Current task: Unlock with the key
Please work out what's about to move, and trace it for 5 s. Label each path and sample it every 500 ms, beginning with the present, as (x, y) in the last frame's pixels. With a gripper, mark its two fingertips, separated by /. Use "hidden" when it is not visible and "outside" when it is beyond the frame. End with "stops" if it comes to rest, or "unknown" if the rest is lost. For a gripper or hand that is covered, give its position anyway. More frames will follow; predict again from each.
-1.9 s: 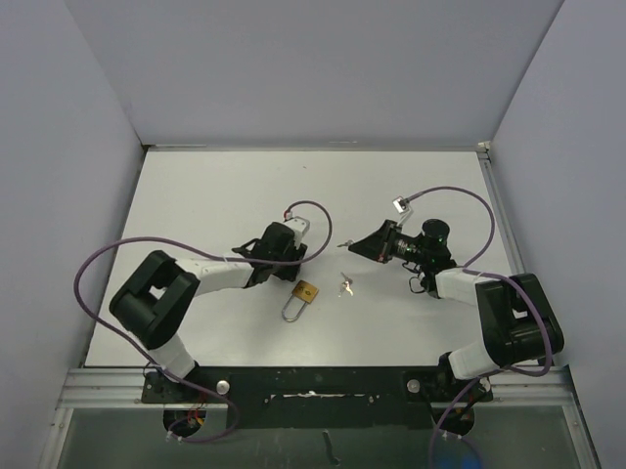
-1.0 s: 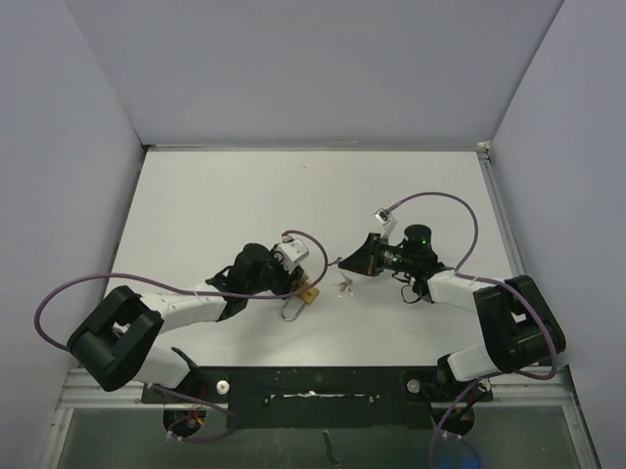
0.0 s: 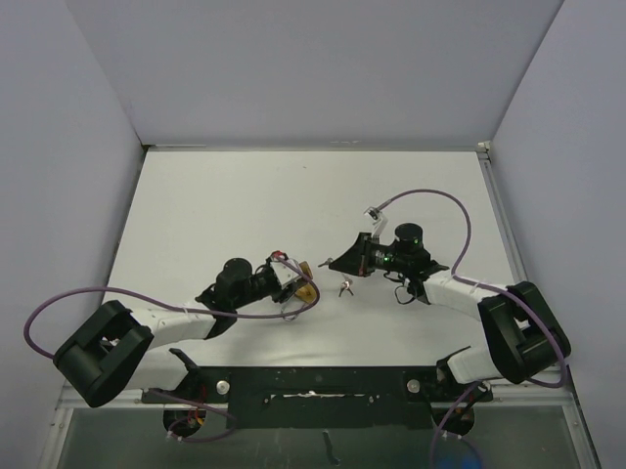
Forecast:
single small key: (326, 263) (321, 261) (317, 260) stops
robot's right gripper: (329, 266)/(330, 265) (324, 266)/(325, 266) (320, 263)/(321, 263) (319, 264)/(320, 264) (319, 264)/(320, 264) (318, 265)/(319, 265) (317, 267)/(318, 267) stops

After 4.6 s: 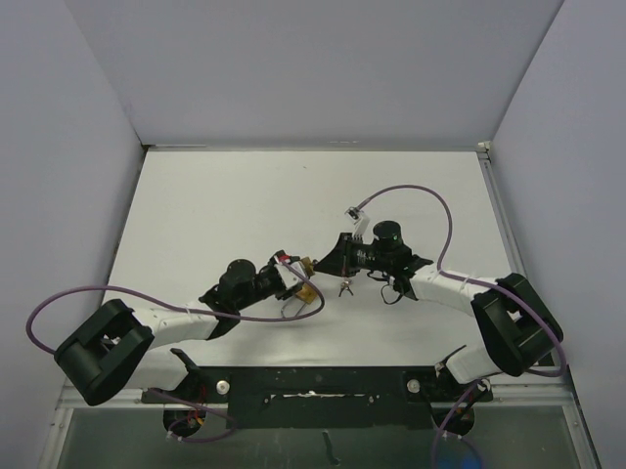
small brass padlock: (302, 268) (304, 268) (305, 268) (309, 262) (314, 267) (316, 268) (319, 267) (321, 266) (324, 264) stops
single small key: (313, 263) (315, 263) (317, 263) (322, 257) (326, 257) (328, 260) (331, 258) (333, 257) stops
robot's left gripper: (302, 260)/(309, 275) (303, 261)/(310, 276) (304, 261)/(313, 276) (308, 256)/(317, 271) (313, 255)/(321, 270) (317, 258)/(325, 272) (320, 260)/(327, 274) (318, 257)/(327, 270) (322, 255)/(331, 267) stops
robot's right gripper: (314, 268)/(315, 268) (311, 270)/(315, 269) (328, 253)/(335, 253) (340, 252)/(352, 251) (350, 251)/(365, 249) (337, 253)/(353, 248) (334, 257)/(350, 252) (359, 248)/(373, 248) (339, 249)/(346, 249) (335, 248)/(340, 248) (333, 248)/(337, 249)

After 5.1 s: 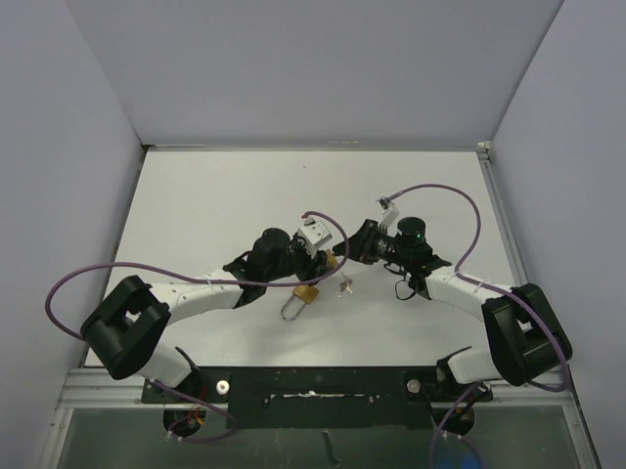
small brass padlock: (326, 263) (326, 263) (327, 262) (329, 261) hidden hidden hidden hidden (314, 235) (320, 234) (321, 234)
robot's left gripper: (323, 255)/(333, 267) (323, 255)/(333, 267) (321, 254)/(332, 266) (322, 252)/(333, 263) (321, 251)/(333, 262) (320, 252)/(333, 263) (302, 241)/(317, 247) (308, 219)/(324, 219) (307, 230)/(322, 227) (313, 230)/(329, 227) (316, 229)/(331, 226)
robot's right gripper: (333, 248)/(336, 248) (334, 247)/(335, 248) (333, 246)/(334, 247) (333, 244)/(335, 244) (334, 244)/(335, 245) (332, 244)/(335, 247) (359, 228)/(368, 236) (343, 243)/(359, 248) (332, 242)/(351, 246) (325, 242)/(342, 243) (323, 242)/(340, 244)

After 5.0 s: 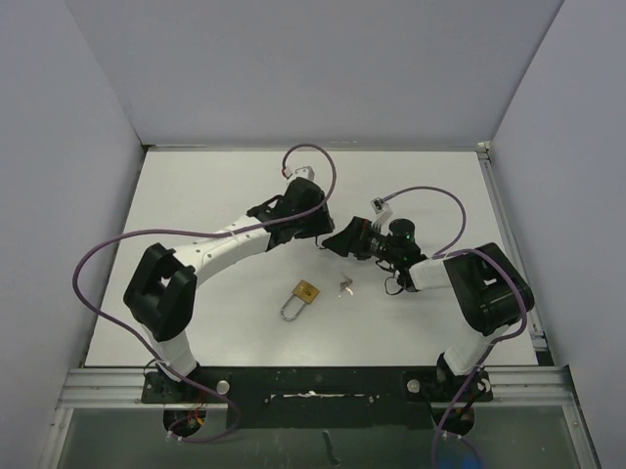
small brass padlock: (321, 234) (318, 226) (319, 226) (318, 228) (298, 227) (277, 232) (277, 234) (276, 226) stops
robot's left gripper: (316, 229)/(331, 225) (313, 215)/(328, 210) (311, 216)/(325, 212) (316, 221)/(330, 216) (308, 218)/(323, 214) (273, 226)/(289, 224) (272, 230)/(287, 230) (272, 222)/(286, 221) (266, 218)/(290, 217) (276, 224)/(307, 226) (269, 246)/(299, 247)
robot's right gripper: (323, 242)/(340, 244) (323, 241)/(340, 243) (328, 231)/(351, 233) (321, 230)/(344, 230) (341, 230)/(365, 234) (357, 224)/(383, 227) (362, 225)/(389, 226) (362, 229)/(390, 230) (357, 239)/(383, 238) (359, 250)/(386, 252) (329, 274)/(357, 267)

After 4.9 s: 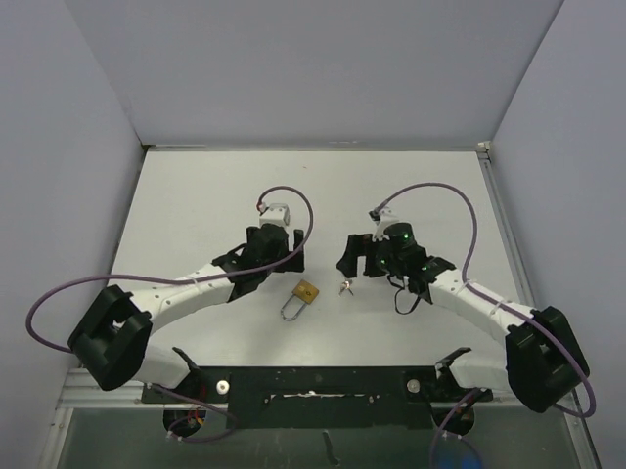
bunch of silver keys: (346, 284) (346, 284) (346, 284) (346, 284) (346, 284) (344, 284) (339, 282) (347, 267) (347, 261) (346, 263) (345, 266)
robot's left gripper: (272, 252)/(302, 255) (257, 238)/(287, 235) (255, 245)/(285, 242) (253, 245)/(283, 242) (250, 245)/(280, 242) (248, 246)/(278, 242) (248, 250)/(278, 246) (259, 248)/(286, 246) (294, 247)/(315, 251) (300, 254)/(320, 259) (296, 259)/(317, 264)
robot's right gripper: (338, 265)/(367, 261) (329, 280)/(357, 274) (330, 282)/(354, 280) (326, 290)/(350, 288) (325, 285)/(349, 283) (331, 278)/(343, 277) (340, 278)/(343, 277) (351, 266)/(353, 266) (349, 254)/(352, 254) (347, 257)/(349, 256) (347, 260)/(349, 260)

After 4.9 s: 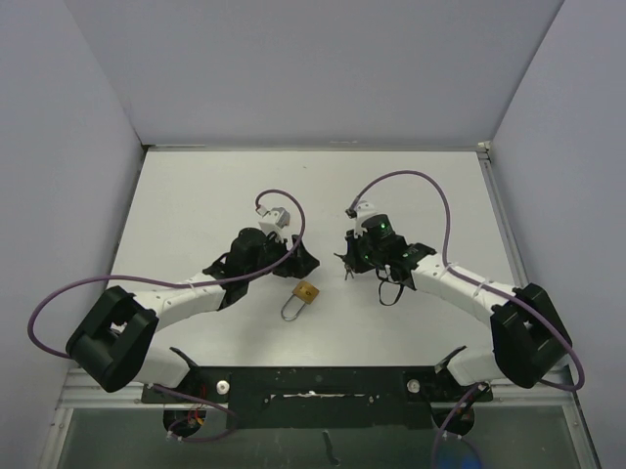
robot's left gripper: (297, 257)/(318, 262) (301, 265)/(322, 271) (310, 260)/(330, 267) (320, 267)/(337, 273) (325, 268)/(339, 273) (329, 267)/(339, 271) (331, 269)/(339, 272) (333, 270)/(339, 272) (334, 270)/(338, 272) (333, 271)/(340, 274) (331, 271)/(342, 275)

